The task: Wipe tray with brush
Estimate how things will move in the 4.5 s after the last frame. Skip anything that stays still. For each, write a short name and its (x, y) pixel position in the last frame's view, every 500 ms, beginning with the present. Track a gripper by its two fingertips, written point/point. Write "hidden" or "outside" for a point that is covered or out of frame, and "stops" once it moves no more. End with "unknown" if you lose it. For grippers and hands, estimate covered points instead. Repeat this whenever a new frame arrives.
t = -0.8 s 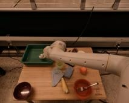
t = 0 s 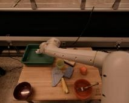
white dish brush: (42, 50) (41, 53) (39, 56) (47, 54) (47, 51) (40, 50) (37, 52) (43, 55) (46, 56) (44, 54)
robot's right gripper: (41, 50)/(41, 48) (35, 52)/(35, 50) (38, 56)/(38, 54) (48, 55)/(48, 53) (47, 51)/(47, 49) (39, 50)/(39, 48) (36, 53)/(36, 51) (45, 57)/(45, 55) (51, 56)/(51, 54) (48, 53)/(48, 51)

